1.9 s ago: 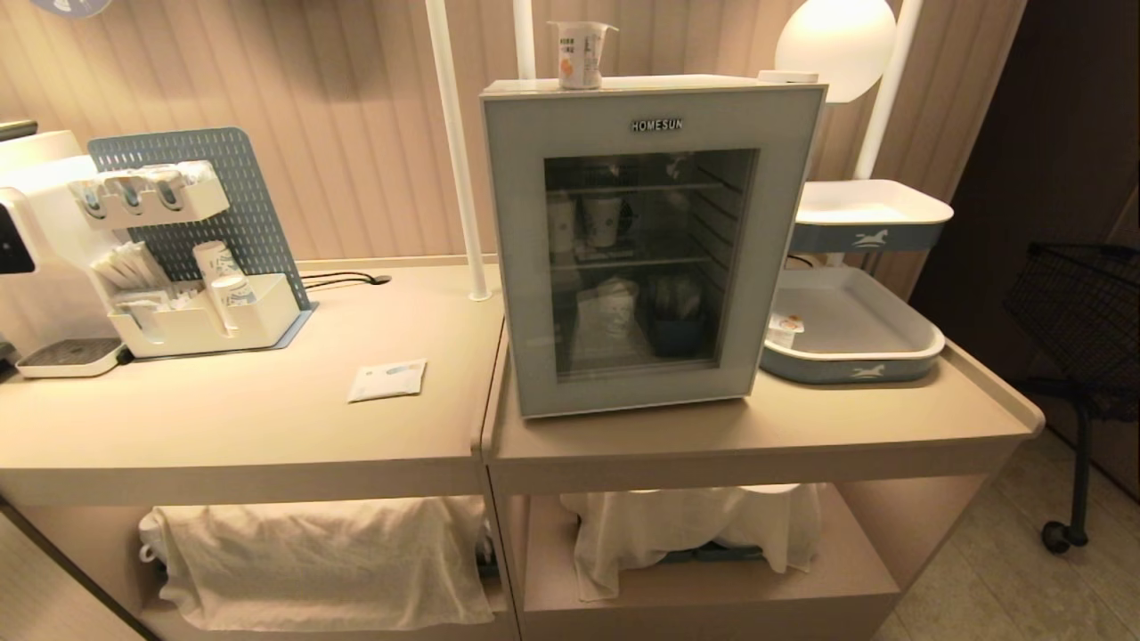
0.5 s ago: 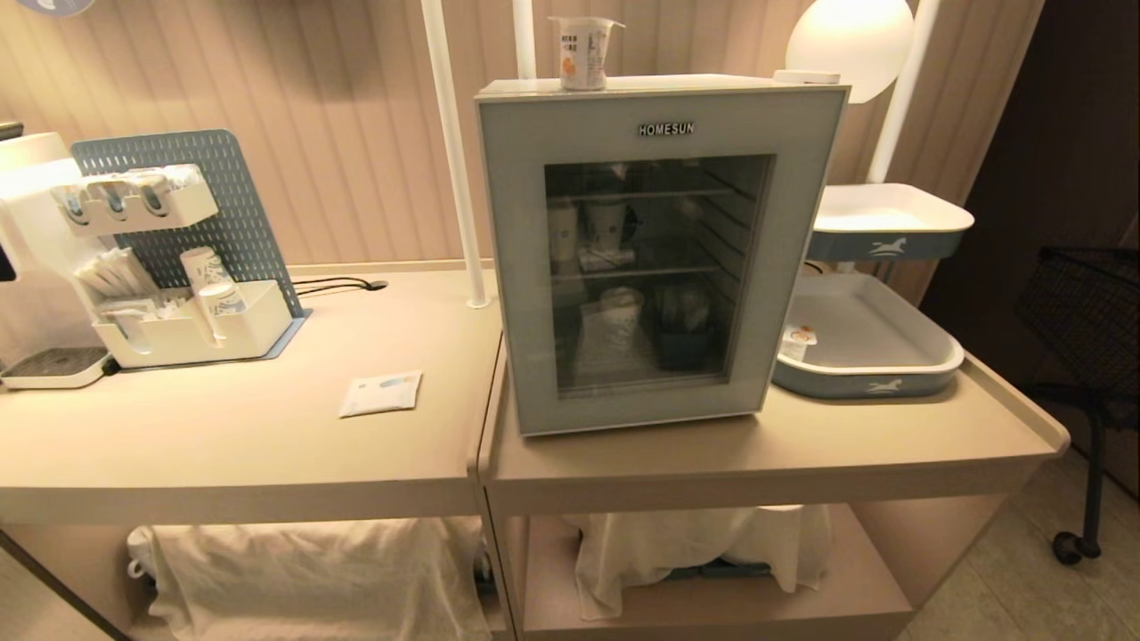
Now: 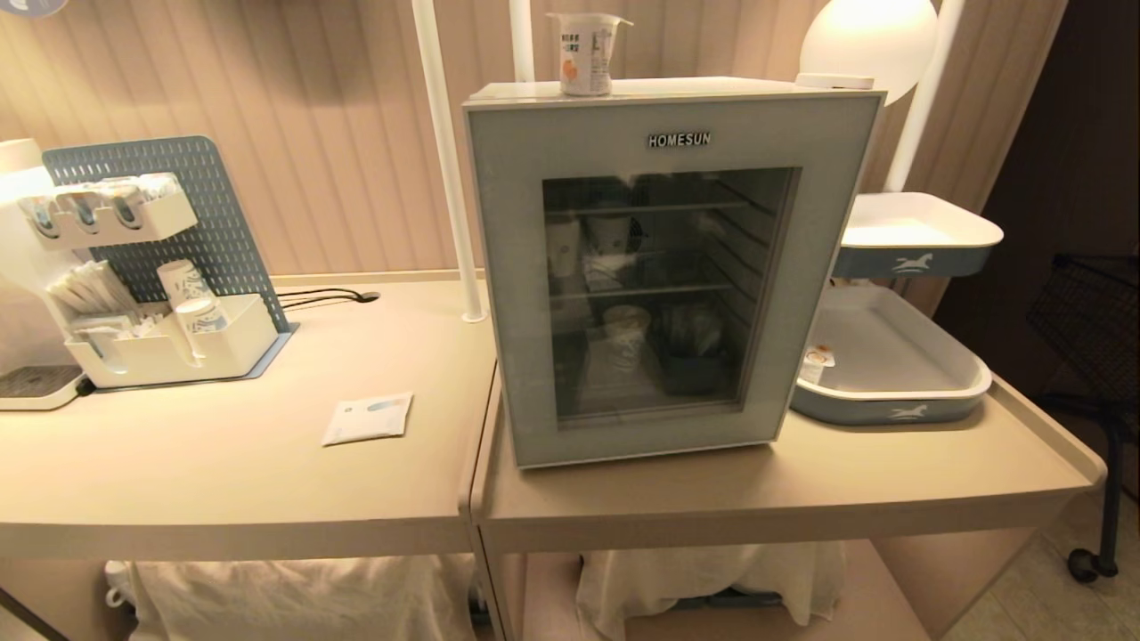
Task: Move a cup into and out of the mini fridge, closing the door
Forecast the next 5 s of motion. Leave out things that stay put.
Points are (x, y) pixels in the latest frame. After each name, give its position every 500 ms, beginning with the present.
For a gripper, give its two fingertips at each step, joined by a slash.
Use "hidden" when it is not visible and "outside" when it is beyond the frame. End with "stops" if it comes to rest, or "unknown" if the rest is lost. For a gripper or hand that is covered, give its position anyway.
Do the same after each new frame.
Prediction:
mini fridge glass door: (661, 292) (658, 302) (634, 313) (632, 306) stops
white yogurt cup with orange print: (586, 53) (573, 50) (541, 52) stops
robot's left gripper: outside outside outside outside outside outside (201, 253)/(243, 243) (365, 269)/(351, 273) (426, 306)/(411, 330) (443, 320)/(428, 347) (458, 319)/(448, 351)

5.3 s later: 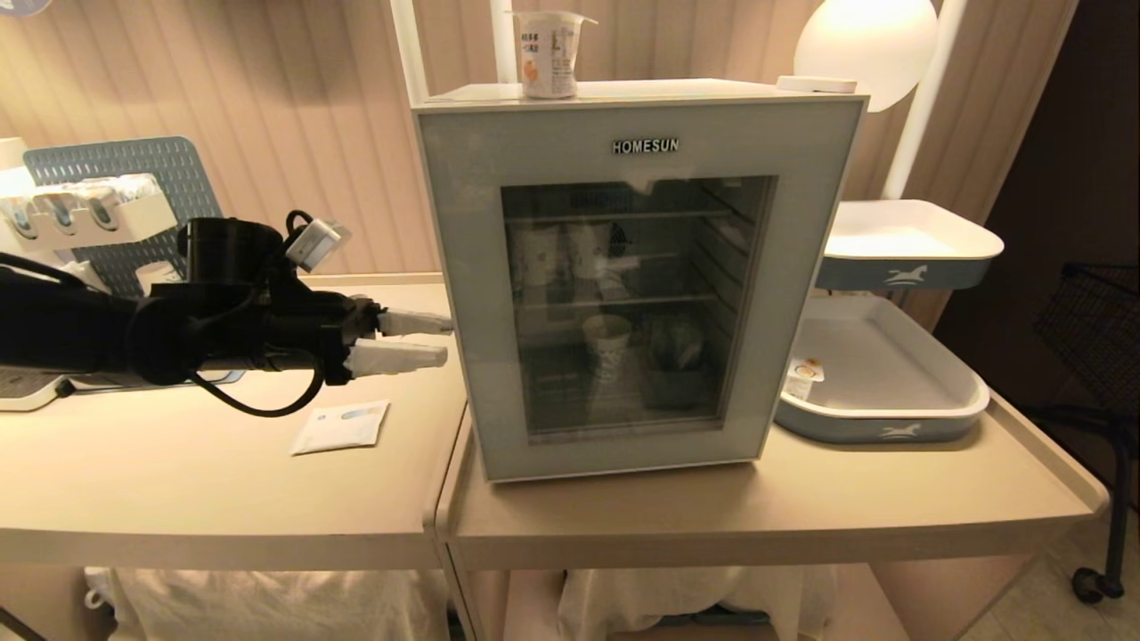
mini fridge glass door: (634, 301) (631, 301) (631, 301) (631, 301) (631, 301) (634, 301) (639, 302) (647, 311) (658, 329) (678, 348) (697, 356)
robot's left gripper: (458, 319)/(454, 351) (455, 334)/(451, 366) (449, 342)/(443, 374) (437, 336)/(431, 371) (447, 326)/(445, 358) (472, 333)/(470, 363) (483, 338)/(480, 372) (477, 346)/(468, 386) (462, 363)/(442, 419) (419, 397)/(408, 437) (456, 405)/(457, 406)

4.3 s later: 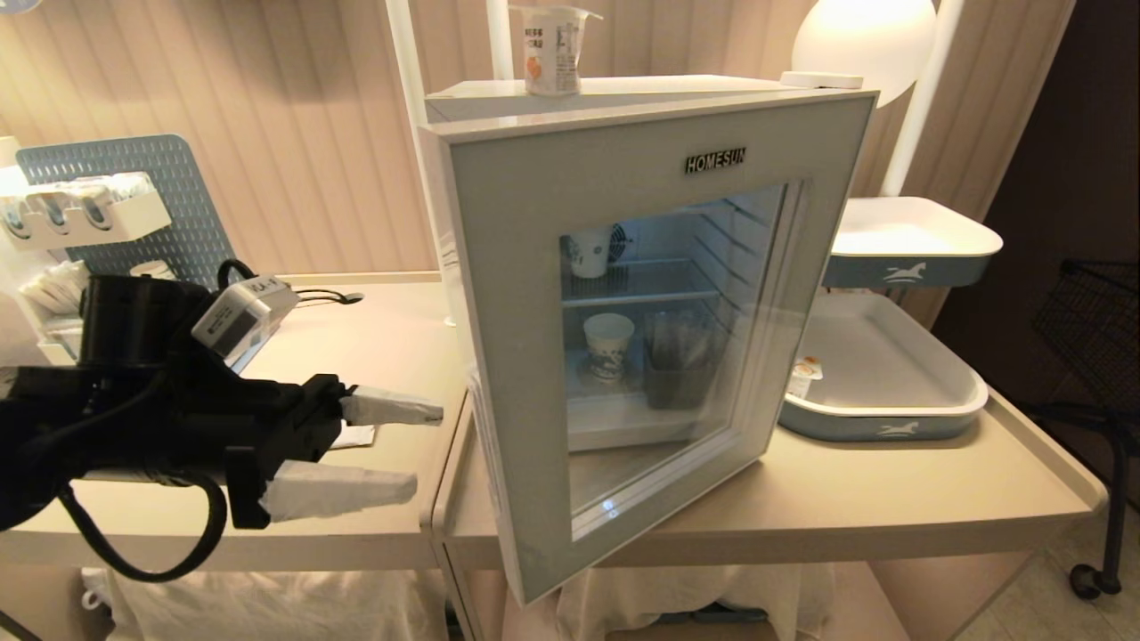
mini fridge glass door: (672, 345) (690, 353) (709, 361) (734, 369) (847, 380) (960, 392) (999, 395) (1001, 395) (1001, 395) (976, 379) (970, 362)
white yogurt cup with orange print: (552, 50) (552, 50) (552, 50) (552, 50) (552, 50) (552, 50) (552, 51) (552, 53) (552, 53) (554, 53) (576, 53)
robot's left gripper: (436, 402)/(410, 474) (432, 396)/(432, 398) (495, 435)/(495, 437) (573, 487)/(573, 491) outside (696, 474)/(700, 477) (72, 237)/(76, 236) outside outside outside outside

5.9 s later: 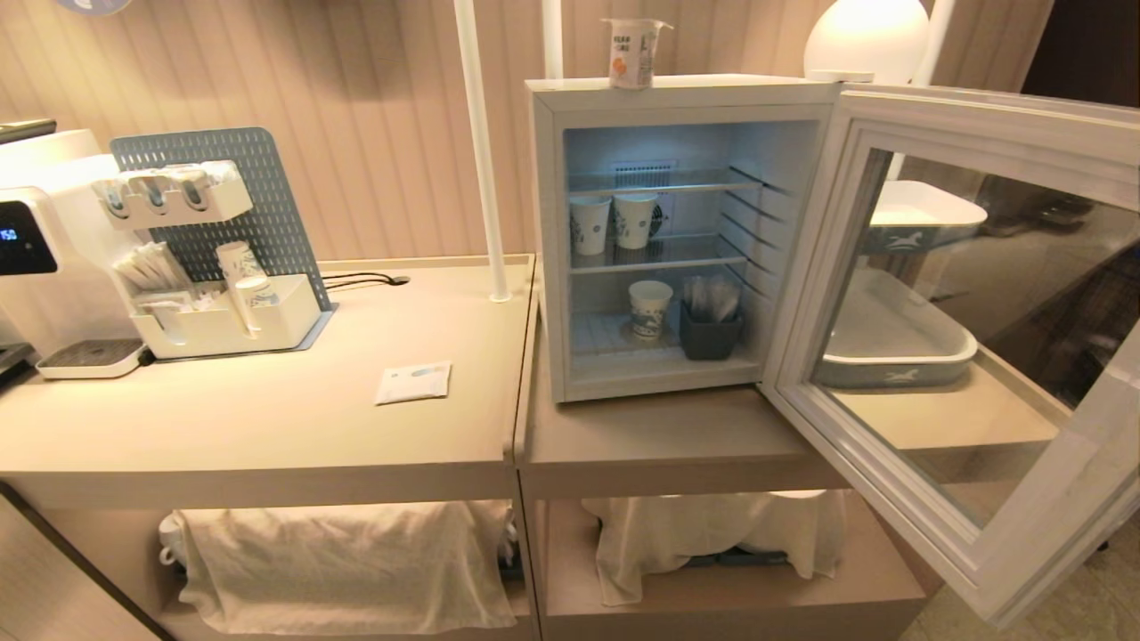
mini fridge glass door: (978, 331) (1009, 334) (1040, 336) (1069, 343) (1089, 368) (1097, 377) stops
white yogurt cup with orange print: (632, 52) (694, 50) (756, 48) (814, 46) (859, 46) (876, 46) (876, 46) (879, 43) (884, 38) stops

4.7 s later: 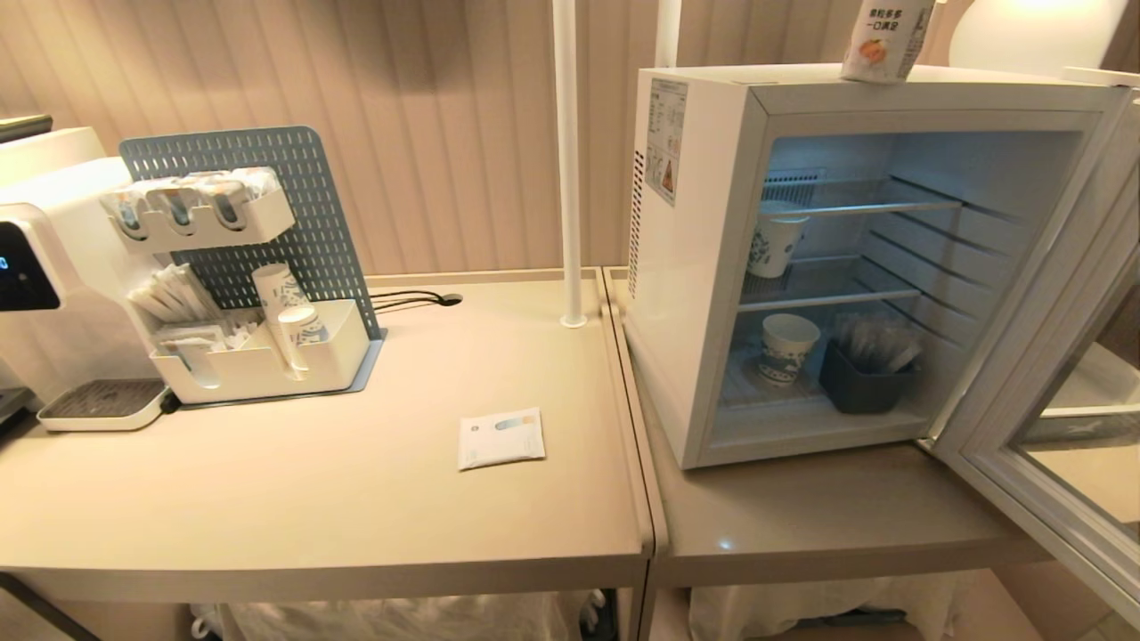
robot's right gripper: outside outside outside outside/(1074, 2) (899, 30)/(964, 44) (856, 50)/(922, 63) (817, 43)/(884, 56) (808, 63)/(850, 70) (821, 65)/(844, 69) outside/(957, 2) outside

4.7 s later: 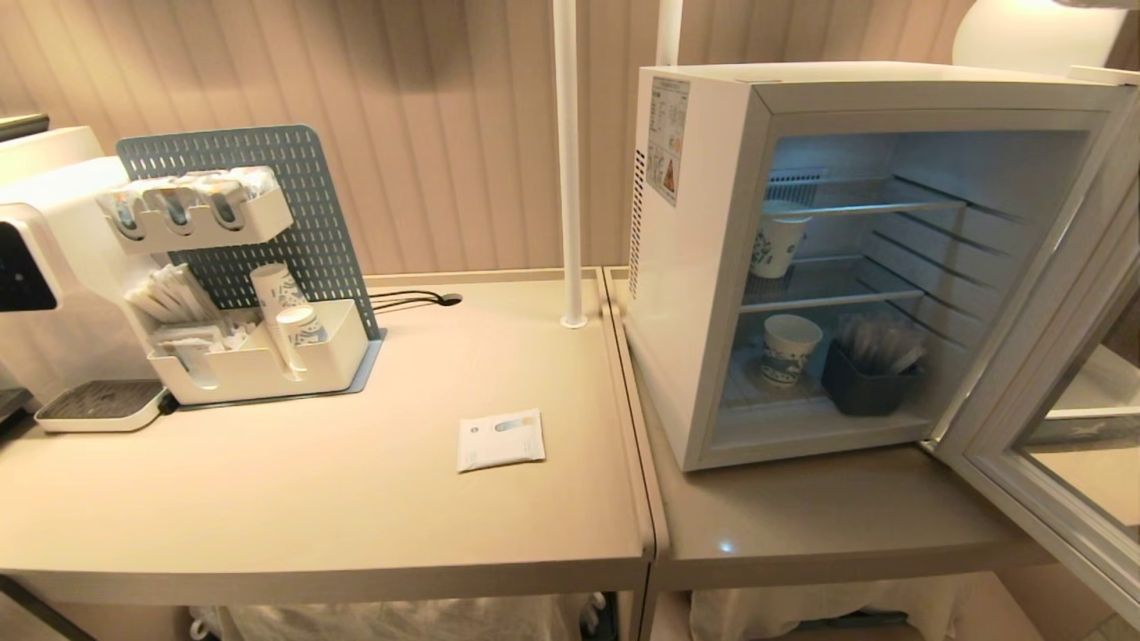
robot's right gripper: outside outside outside outside outside outside outside outside outside outside (1068, 384)/(1106, 384)

